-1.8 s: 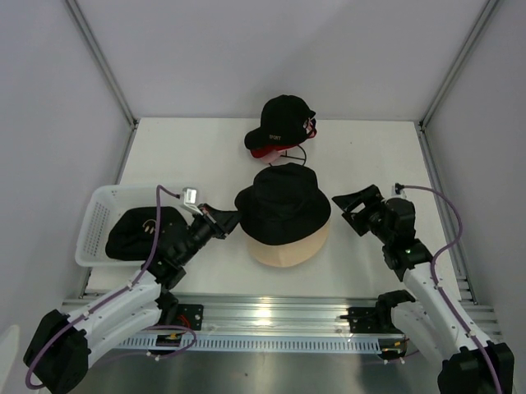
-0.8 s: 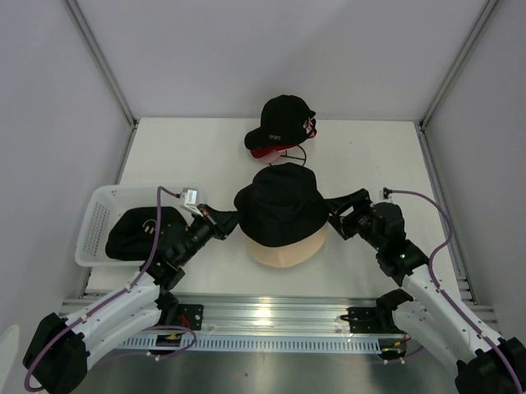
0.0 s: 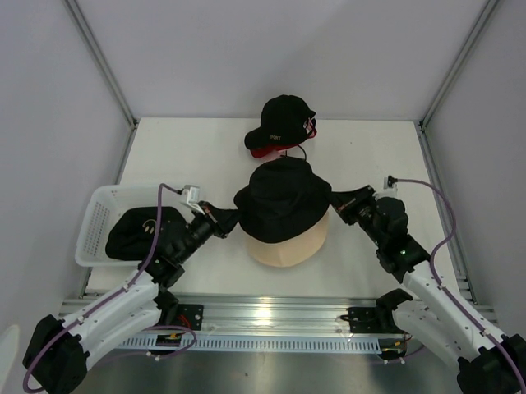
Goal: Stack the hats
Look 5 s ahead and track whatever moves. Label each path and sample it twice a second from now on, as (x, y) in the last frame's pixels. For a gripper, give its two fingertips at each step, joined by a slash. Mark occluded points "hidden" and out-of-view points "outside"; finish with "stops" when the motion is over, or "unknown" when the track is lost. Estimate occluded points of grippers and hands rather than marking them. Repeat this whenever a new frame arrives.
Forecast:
plain black bucket hat: (283, 199) (277, 192) (279, 214) (280, 217) (280, 216) (278, 214) stops
beige bucket hat: (286, 223) (286, 223) (286, 223) (284, 222) (283, 220) (279, 218) stops
robot's left gripper: (243, 210)/(243, 210) (234, 206)/(234, 206) (236, 228)/(236, 228) (241, 230)/(241, 230) (218, 223)/(232, 217) (226, 197)/(240, 192) (242, 191)/(251, 188) (239, 189)/(247, 188) (248, 200)/(251, 196) (241, 201)/(245, 193) (234, 213)/(236, 204)
robot's right gripper: (326, 193)/(326, 193) (323, 182)/(323, 182) (326, 213)/(326, 213) (321, 220)/(321, 220) (323, 214)/(323, 214) (317, 204)/(317, 204) (315, 201)/(315, 201) (312, 199)/(312, 199) stops

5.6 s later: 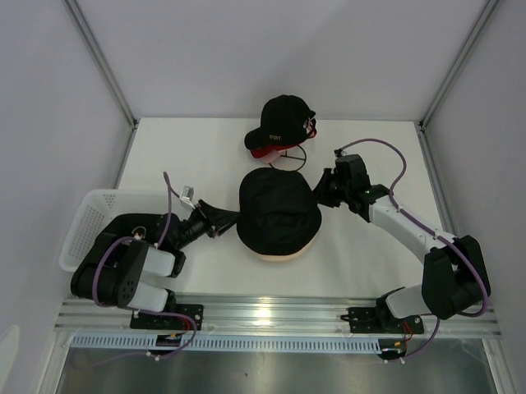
robot's left gripper: (239, 216)/(240, 212) (238, 213)/(238, 213) (228, 197)/(232, 192) (217, 196)/(224, 187) (225, 195)/(230, 188) (238, 199)/(240, 196) (239, 203)/(239, 203) (238, 210)/(238, 210) (236, 210)/(236, 210) (233, 212)/(235, 211) (200, 190)/(219, 181)
robot's right gripper: (308, 197)/(308, 197) (308, 198)/(308, 198) (309, 200)/(309, 200) (309, 199)/(309, 199) (309, 199)/(309, 199) (308, 200)/(308, 200) (307, 199)/(307, 199) (305, 198)/(305, 198) (300, 201)/(300, 201) (302, 201)/(302, 201) (308, 184)/(335, 188)

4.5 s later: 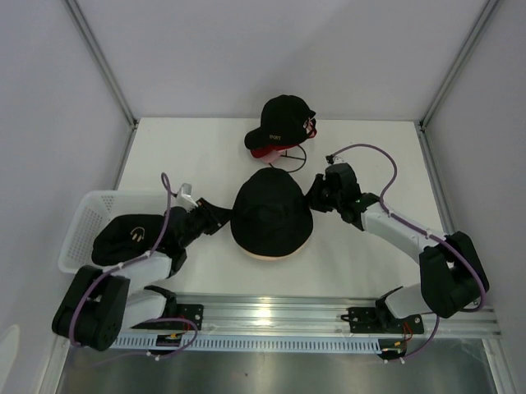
black smiley bucket hat: (136, 243) (136, 243) (136, 243) (136, 243) (136, 243) (136, 243) (136, 243) (141, 189) (207, 160) (260, 171) (267, 178)
robot's left gripper: (231, 213)/(235, 211) (197, 189)/(217, 179) (124, 229)/(142, 202) (127, 242)/(138, 215) (124, 245)/(131, 218) (104, 257)/(110, 227) (113, 255)/(115, 245) (111, 181)/(111, 181) (180, 136)/(180, 136) (245, 145)/(245, 145) (254, 156)/(254, 156)
robot's right gripper: (302, 201)/(304, 202) (311, 181)/(338, 185) (343, 167)/(369, 175) (335, 162)/(361, 168) (335, 151)/(359, 157) (328, 150)/(352, 157) (328, 148)/(352, 155) (330, 143)/(353, 150) (319, 121)/(335, 124) (299, 139)/(313, 136) (298, 146)/(309, 145)

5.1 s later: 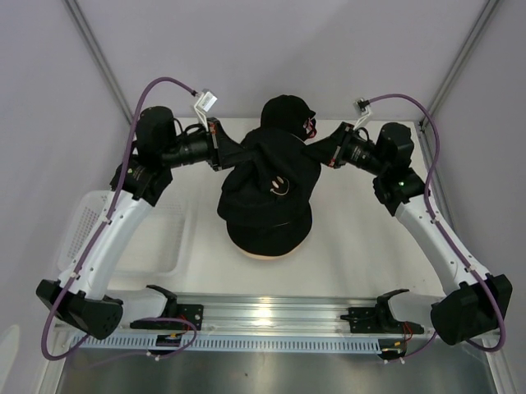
plain black bucket hat: (269, 213) (269, 213) (269, 213) (269, 213) (269, 213) (269, 213) (269, 213) (269, 213) (266, 204) (266, 199) (266, 198)
black smiley bucket hat: (268, 179) (271, 187) (274, 194) (274, 195) (275, 192) (273, 205) (270, 206) (268, 207) (266, 199) (266, 194) (266, 193)
beige bucket hat: (270, 216) (270, 216) (270, 216) (270, 216) (270, 216) (270, 216) (270, 216) (270, 216) (267, 209) (266, 203) (267, 202)
robot's left gripper: (255, 155)/(255, 155) (233, 155)/(254, 160) (209, 197)/(226, 185) (218, 201)/(225, 187) (230, 193)/(230, 193) (219, 202)/(219, 202) (227, 213)/(227, 213) (225, 216)/(225, 216) (224, 222)/(226, 221) (193, 193)/(206, 186) (220, 170)/(229, 164)
robot's right gripper: (302, 148)/(303, 148) (318, 181)/(318, 181) (313, 186)/(313, 186) (313, 187)/(313, 187) (313, 187)/(313, 187) (316, 187)/(316, 187) (306, 196)/(306, 196) (303, 196)/(303, 196) (297, 183)/(297, 183) (299, 178)/(299, 178) (294, 169)/(294, 169)

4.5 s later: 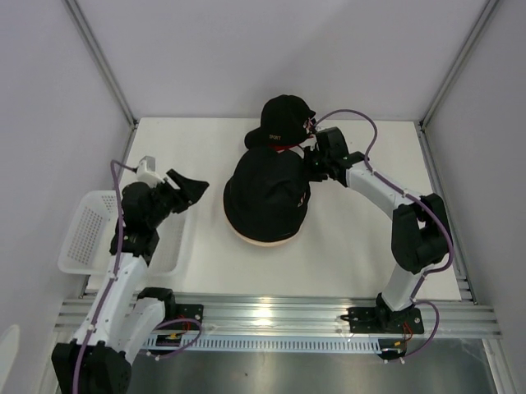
black smiley bucket hat: (266, 194) (266, 193) (266, 192) (265, 193) (268, 196) (268, 198) (269, 200) (270, 200) (269, 202) stops
robot's left gripper: (195, 191)/(207, 183) (221, 170)/(230, 164) (237, 164)/(237, 164) (232, 178)/(232, 178) (233, 186)/(233, 186) (232, 190)/(232, 190) (233, 193)/(233, 193) (234, 194)/(234, 194) (232, 200)/(232, 200) (231, 207)/(231, 207) (203, 215)/(222, 205)
robot's right gripper: (299, 177)/(299, 177) (293, 168)/(293, 168) (286, 165)/(287, 164) (300, 169)/(316, 172) (309, 189)/(322, 198) (311, 189)/(320, 198) (310, 196)/(318, 205) (311, 201)/(312, 203) (310, 204)/(310, 204) (308, 204)/(308, 204) (314, 194)/(335, 205)

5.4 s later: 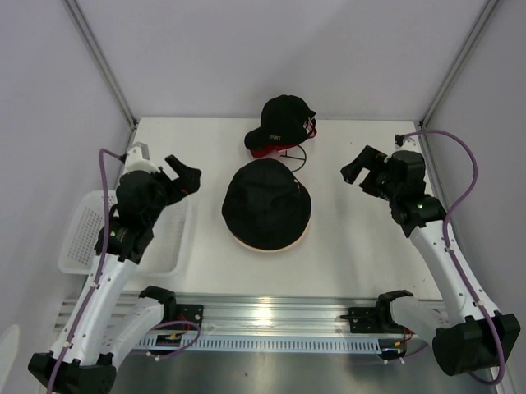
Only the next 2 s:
robot's left gripper: (173, 182)/(198, 171) (174, 174)/(198, 163) (163, 174)/(190, 167) (154, 191)/(182, 185) (147, 200)/(176, 193)
robot's right gripper: (343, 170)/(368, 181) (348, 167)/(372, 178) (351, 161)/(375, 172) (348, 155)/(371, 167) (351, 157)/(376, 168)

